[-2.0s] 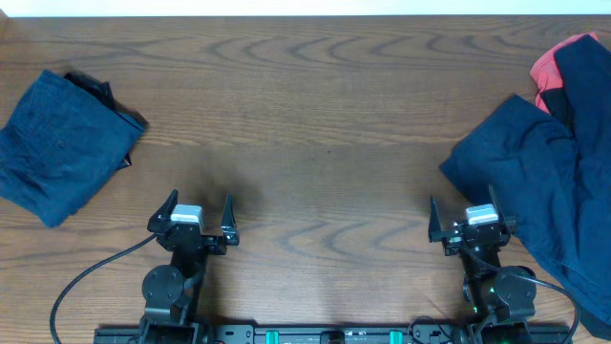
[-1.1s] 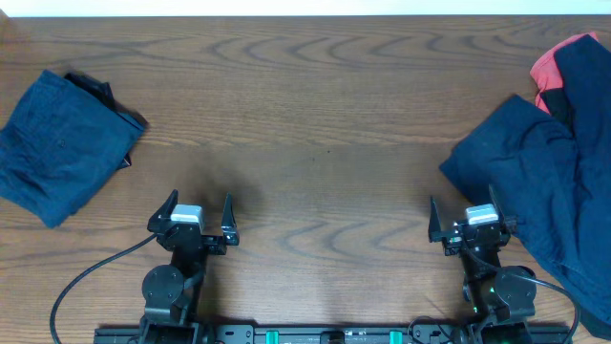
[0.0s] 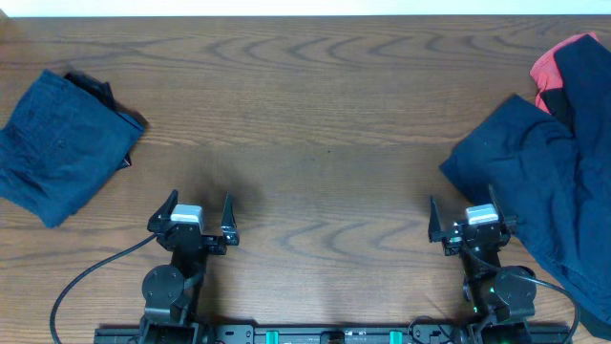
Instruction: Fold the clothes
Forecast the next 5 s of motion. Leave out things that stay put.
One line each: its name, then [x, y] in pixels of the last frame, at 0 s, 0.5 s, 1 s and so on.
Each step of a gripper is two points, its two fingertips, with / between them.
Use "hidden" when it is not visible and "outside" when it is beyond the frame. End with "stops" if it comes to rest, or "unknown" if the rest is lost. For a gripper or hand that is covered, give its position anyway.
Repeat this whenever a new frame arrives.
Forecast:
navy blue shorts: [554, 170] [554, 170] [554, 170] [554, 170] [554, 170] [554, 170] [555, 170] [538, 167] [493, 159] [474, 156] [472, 156]
black and red shirt: [582, 162] [582, 162] [582, 162] [582, 162] [582, 162] [582, 162] [582, 162] [574, 165] [553, 173] [544, 176] [544, 176]
robot's left gripper: [178, 192]/[229, 196] [178, 192]/[229, 196] [178, 192]/[229, 196] [181, 202]/[229, 203] [172, 196]/[224, 194] [186, 195]/[235, 194] [187, 195]/[236, 194] [187, 195]/[236, 194] [187, 183]/[237, 183] [204, 186]/[250, 183] [287, 211]/[326, 205]
robot's right gripper: [433, 197]/[487, 187] [433, 197]/[487, 187] [431, 197]/[485, 186] [429, 199]/[481, 191] [443, 184]/[497, 182] [453, 168]/[500, 170] [459, 173]/[494, 175] [474, 178]/[474, 178] [361, 104]/[365, 103] [410, 124]/[456, 123] [495, 146]/[549, 162]

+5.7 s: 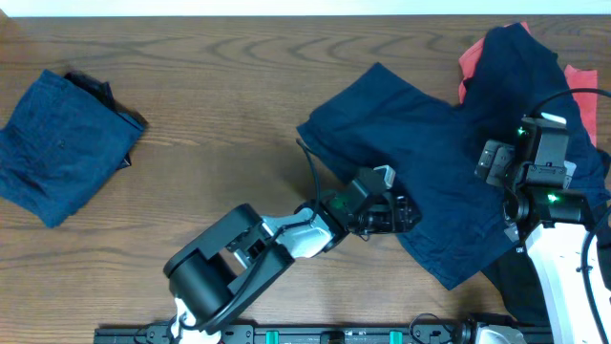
navy blue shorts: [470, 156] [449, 147] [296, 126] [290, 126] [289, 132] [286, 157] [287, 157] [288, 157] [289, 157] [316, 159] [382, 166]
black and red shirt: [544, 176] [535, 176] [520, 172] [520, 172] [524, 173] [546, 180] [569, 199] stops
robot's left gripper: [396, 218]/[421, 215] [348, 187]/[349, 186] [223, 153]/[254, 129] [309, 174]/[339, 170] [328, 225]/[350, 223] [271, 269]/[299, 265] [237, 254]/[269, 245] [239, 256]/[277, 245] [241, 255]/[278, 244] [249, 252]/[286, 240] [283, 258]/[318, 248]
robot's right gripper: [496, 152]/[550, 168] [495, 154]/[549, 170] [487, 161]/[522, 169] [462, 161]/[462, 161] [469, 155]/[469, 155] [560, 174]/[567, 178] [553, 144]/[569, 154] [450, 155]/[475, 161] [432, 157]/[439, 160] [516, 177]/[516, 177] [536, 192]/[536, 192]

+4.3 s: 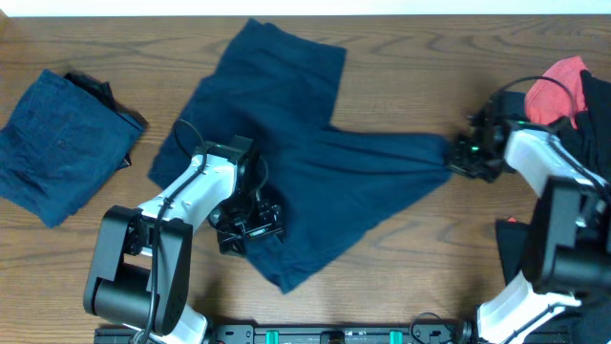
navy blue shorts: [290, 157] [356, 164] [382, 166] [382, 166] [361, 137] [357, 139] [357, 139] [357, 139] [357, 139] [355, 141] [348, 147]
robot's left gripper: [245, 255]/[282, 243] [260, 262]/[297, 248] [307, 242]/[335, 236] [302, 215]/[303, 215] [266, 158]/[267, 157] [247, 192]/[256, 187] [281, 222]/[293, 218] [302, 262]/[314, 254] [302, 248]/[314, 237] [301, 245]/[302, 244] [281, 243]/[282, 242]
robot's right gripper: [455, 166]/[455, 166] [540, 194]/[540, 194] [536, 193]/[536, 193] [535, 196]/[535, 196] [523, 193]/[523, 193] [516, 184]/[519, 186] [511, 165]/[533, 176] [531, 177]/[560, 191] [520, 179]/[558, 200] [515, 190]/[550, 218] [496, 234]/[505, 242]

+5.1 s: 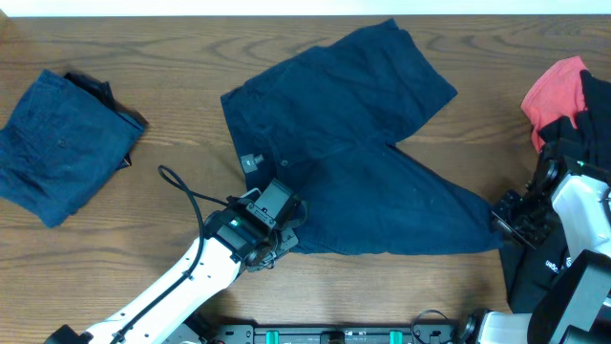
navy blue shorts: [347, 148] [347, 149] [347, 149] [346, 147] [343, 147] [338, 151] [365, 155] [414, 155] stops
robot's left gripper: [278, 244]/[279, 244] [275, 241]/[276, 240] [272, 239]/[273, 238] [271, 240]/[272, 240] [270, 242]/[271, 242] [264, 244]/[265, 243] [237, 234]/[238, 234] [241, 184]/[242, 184] [323, 197]/[344, 192] [345, 223]/[366, 220] [356, 214]/[372, 213]
robot's right gripper: [494, 231]/[501, 237] [466, 211]/[484, 218] [483, 250]/[491, 259] [481, 234]/[487, 244] [486, 229]/[486, 229] [496, 209]/[496, 209] [563, 110]/[563, 110] [489, 57]/[489, 57] [489, 73]/[489, 73] [488, 75]/[488, 75] [492, 80]/[492, 80]

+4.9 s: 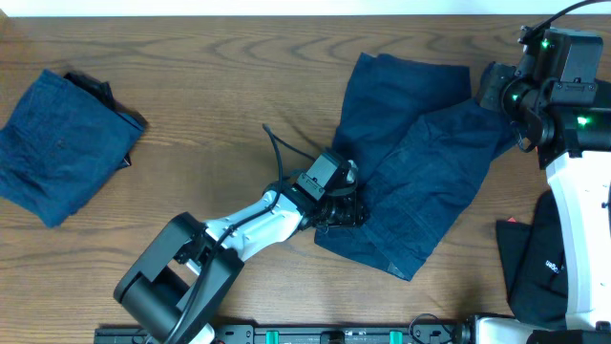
navy blue shorts: [415, 155] [415, 155] [399, 153] [379, 151] [361, 157] [353, 161] [353, 161] [353, 161] [351, 159] [346, 160] [346, 160]
robot's left gripper: [355, 216]/[370, 215] [360, 209]/[361, 209] [315, 217]/[316, 217] [263, 222]/[265, 221] [259, 196]/[260, 195] [231, 202]/[259, 190] [255, 219]/[281, 204] [273, 236]/[300, 222] [242, 194]/[267, 178] [219, 212]/[253, 189] [235, 202]/[262, 186]
robot's right gripper: [492, 80]/[492, 80] [492, 81]/[492, 81] [494, 73]/[494, 73] [455, 21]/[455, 21] [422, 40]/[422, 40] [407, 54]/[431, 54] [422, 114]/[432, 115] [432, 151]/[440, 152] [429, 177]/[434, 179] [415, 167]/[423, 170] [424, 131]/[439, 135]

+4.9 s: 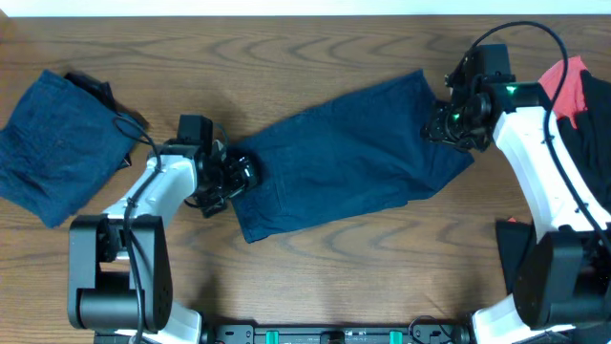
navy blue shorts: [346, 160] [349, 161] [325, 162] [307, 165] [298, 166] [303, 162] [308, 159] [315, 158] [320, 164] [323, 167] [323, 169]
robot's left gripper: [228, 204]/[260, 183] [253, 208]/[254, 207] [234, 173]/[235, 172] [235, 156]/[236, 156] [235, 152]/[236, 152] [234, 152]/[235, 151] [235, 139]/[236, 139] [295, 123]/[297, 123] [338, 153]/[352, 149] [259, 114]/[282, 104] [254, 160]/[276, 149]
robot's right gripper: [423, 132]/[439, 136] [415, 130]/[415, 130] [365, 149]/[365, 149] [286, 185]/[286, 185] [300, 174]/[302, 173] [395, 160]/[395, 160] [390, 179]/[391, 179] [370, 190]/[370, 190] [365, 196]/[366, 195] [416, 148]/[420, 148] [359, 183]/[363, 182]

